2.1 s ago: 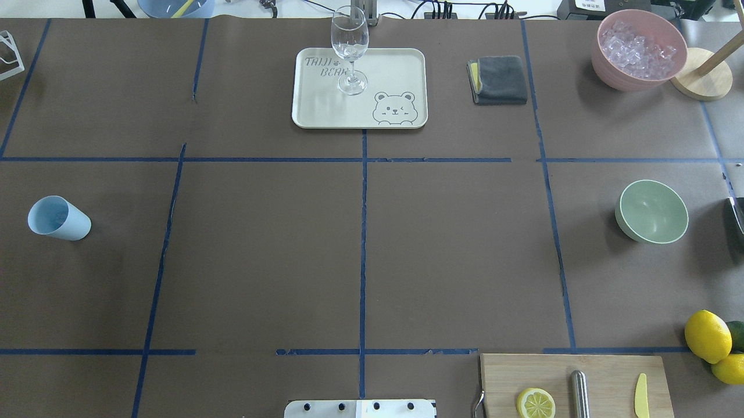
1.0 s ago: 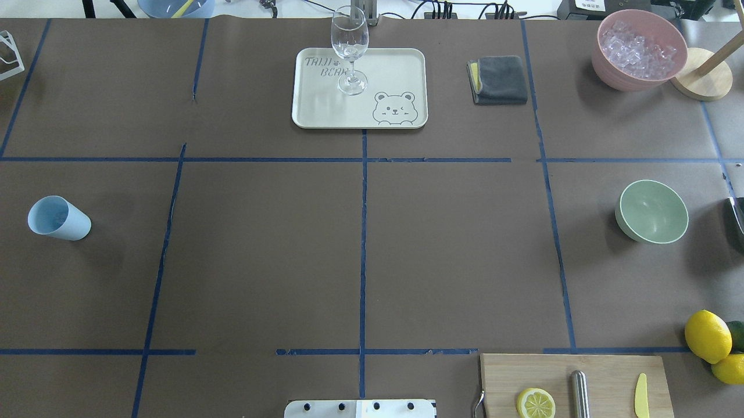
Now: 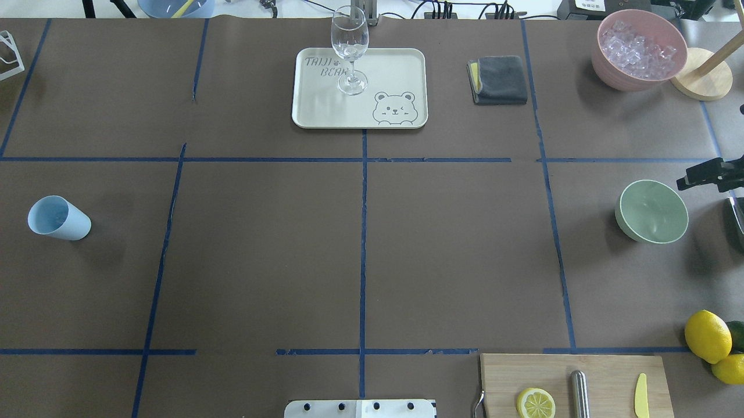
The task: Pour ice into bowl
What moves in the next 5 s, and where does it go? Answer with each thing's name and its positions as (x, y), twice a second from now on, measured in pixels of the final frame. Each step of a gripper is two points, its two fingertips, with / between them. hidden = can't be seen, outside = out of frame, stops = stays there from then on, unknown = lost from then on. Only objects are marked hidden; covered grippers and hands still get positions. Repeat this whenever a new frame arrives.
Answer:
light blue cup: (59, 218) (59, 218) (59, 218) (59, 218) (59, 218) (59, 218) (59, 218) (59, 218) (58, 217) (67, 203) (67, 189)
green bowl: (652, 212) (652, 212) (651, 212) (623, 198) (558, 159) (477, 169) (395, 184) (344, 193) (329, 201) (302, 215) (279, 220)
robot's left gripper: outside outside outside outside outside/(19, 208) outside/(42, 235) (31, 240)/(76, 238) (42, 226)/(86, 224) (51, 221)/(88, 219) (69, 204)/(102, 204) (66, 185)/(100, 186)
robot's right gripper: (666, 194)/(702, 196) (652, 209)/(686, 212) (665, 217)/(672, 218) (658, 209)/(659, 210) (592, 171)/(594, 172) (470, 181)/(472, 182) (408, 201)/(410, 201) (376, 206)/(379, 207) (358, 218)/(360, 218) (331, 226)/(333, 227) (302, 232)/(304, 232)

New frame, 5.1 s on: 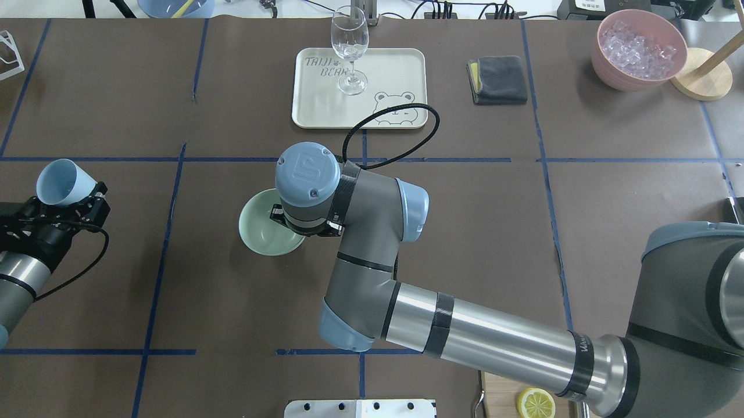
light blue cup: (67, 186) (76, 165) (95, 160) (177, 171) (214, 182) (216, 184) (212, 184) (208, 183) (207, 183) (208, 183) (214, 181)
clear ice cubes: hidden (79, 169) (99, 163) (176, 173) (212, 184) (215, 185) hidden hidden (265, 222) (272, 229) (273, 230)
robot's left gripper: (62, 180)/(97, 181) (71, 165)/(109, 174) (105, 153)/(144, 164) (161, 166)/(196, 179) (193, 171)/(223, 188) (197, 165)/(216, 186) (199, 163)/(204, 183) (200, 165)/(199, 184) (202, 165)/(197, 183) (204, 165)/(196, 183) (207, 158)/(202, 179)
robot's right gripper: (298, 231)/(301, 232) (284, 210)/(318, 220) (345, 195)/(387, 209) (366, 195)/(407, 209) stops

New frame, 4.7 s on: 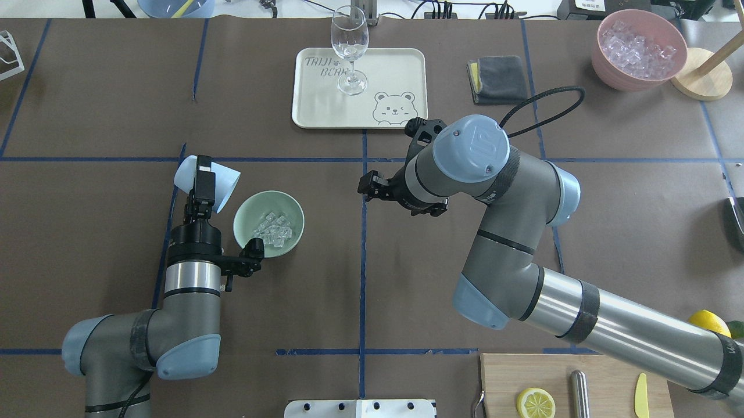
light blue cup: (208, 182) (215, 182) (200, 189) (154, 195) (63, 198) (1, 199) (0, 197) (0, 190) stops
robot's left gripper: (204, 162)/(197, 181) (212, 159)/(209, 183) (189, 165)/(195, 194) (107, 176)/(129, 206) (6, 185)/(41, 211) outside/(20, 217) outside/(19, 204) outside/(20, 192) stops
robot's right gripper: (368, 197)/(410, 210) (368, 197)/(409, 210) (364, 197)/(406, 210) (355, 198)/(398, 211) (338, 210)/(381, 222) (331, 214)/(375, 226) (324, 217)/(368, 229) (301, 215)/(346, 228) (280, 217)/(324, 225) (289, 224)/(323, 229) (303, 229)/(305, 229)

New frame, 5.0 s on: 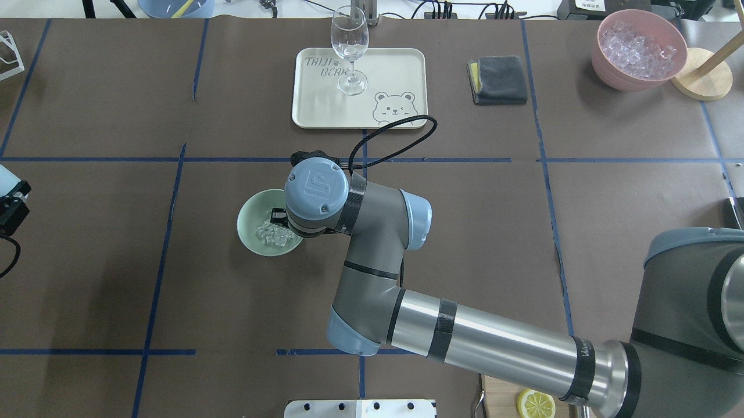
light blue cup: (1, 186) (3, 187) (16, 196) (36, 208) (47, 217) (52, 223) stops
green bowl: (272, 222) (261, 218) (265, 208) (305, 199) (344, 191) (378, 190) (433, 209) (496, 233) (554, 240) (619, 233) (656, 229)
clear ice cubes: (277, 232) (267, 228) (269, 218) (308, 209) (345, 201) (378, 201) (430, 218) (489, 240) (543, 247) (605, 240) (644, 235)
robot's left gripper: outside/(25, 190) outside/(31, 195) (22, 202)/(56, 205) (40, 211)/(72, 214) (44, 219)/(78, 223) (36, 220)/(81, 225) outside/(47, 217) outside/(41, 188) (10, 126)/(71, 141) outside/(63, 106) outside/(48, 105)
robot's right gripper: (303, 229)/(305, 229) (293, 222)/(295, 222) (312, 214)/(314, 215) (342, 208)/(345, 209) (377, 201)/(379, 202) (408, 198)/(411, 198) (455, 213)/(458, 214) (521, 233)/(523, 233) (587, 238)/(589, 238) (639, 230)/(641, 229) (678, 222)/(687, 221)

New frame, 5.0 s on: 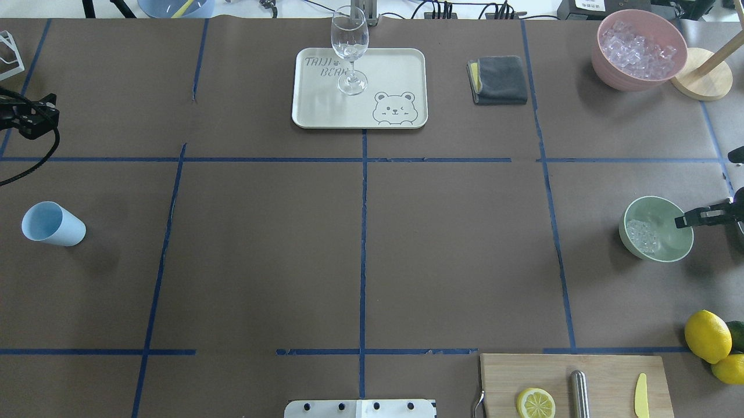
robot's left gripper: outside/(49, 105) outside/(14, 99) outside outside outside outside outside outside stops
robot's right gripper: (677, 222)/(685, 221) (705, 211)/(740, 205) outside outside outside outside outside outside outside outside outside

